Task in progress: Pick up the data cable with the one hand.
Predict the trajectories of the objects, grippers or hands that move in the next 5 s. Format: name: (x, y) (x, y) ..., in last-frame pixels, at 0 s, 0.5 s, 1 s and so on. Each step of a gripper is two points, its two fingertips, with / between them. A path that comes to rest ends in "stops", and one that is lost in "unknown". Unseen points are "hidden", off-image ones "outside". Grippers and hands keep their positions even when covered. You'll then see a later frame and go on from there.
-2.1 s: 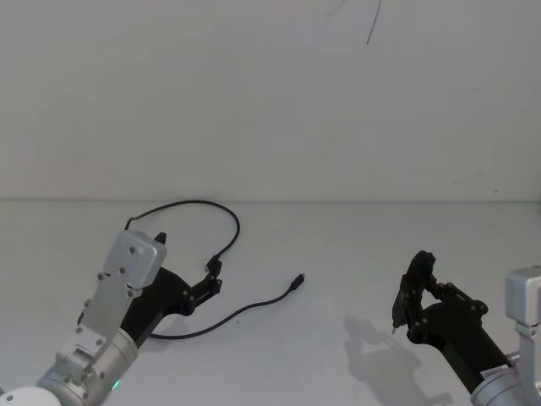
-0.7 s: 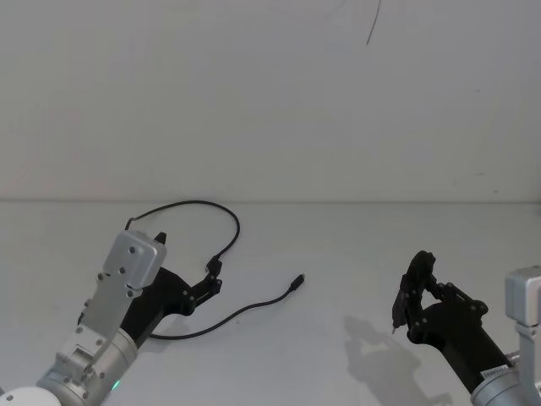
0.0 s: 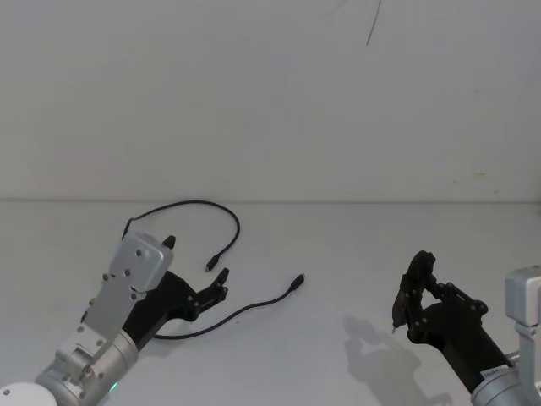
robot's left gripper: (177, 238)/(227, 271) (204, 245)/(245, 287) (210, 243)/(245, 286) (204, 249)/(237, 290) (207, 267)/(239, 306) (214, 274)/(245, 313) (216, 282)/(247, 319) (218, 288)/(248, 324) (225, 297)/(242, 317) (229, 305)/(233, 310) (232, 299)/(235, 302)

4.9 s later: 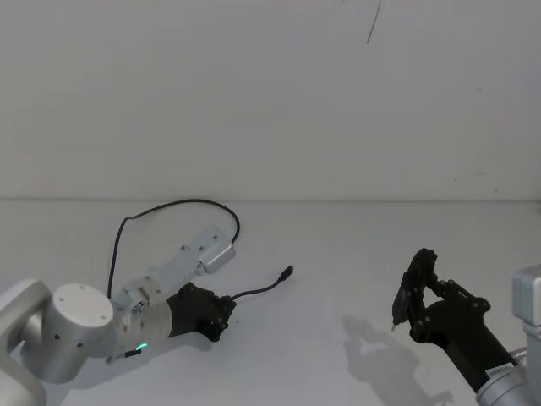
black data cable: (185, 262) (188, 255) (189, 258) (202, 265) (207, 267) stops
black test pen: (413, 286) (421, 257) (434, 231) (443, 237) (431, 234) (408, 224) (387, 223) (379, 226) (373, 231) stops
robot's left gripper: (231, 301)/(234, 304) (230, 287)/(233, 291) (221, 291)/(224, 295) (231, 305)/(233, 309) (235, 310)/(237, 314) stops
robot's right gripper: (408, 278)/(424, 274) (417, 248)/(432, 242) (429, 223)/(443, 216) (437, 228)/(452, 222) (425, 225)/(440, 219) (402, 214)/(416, 208) (382, 212)/(396, 207) (368, 218)/(382, 214) (362, 224)/(376, 219) (364, 226)/(379, 221) (367, 225)/(381, 221)

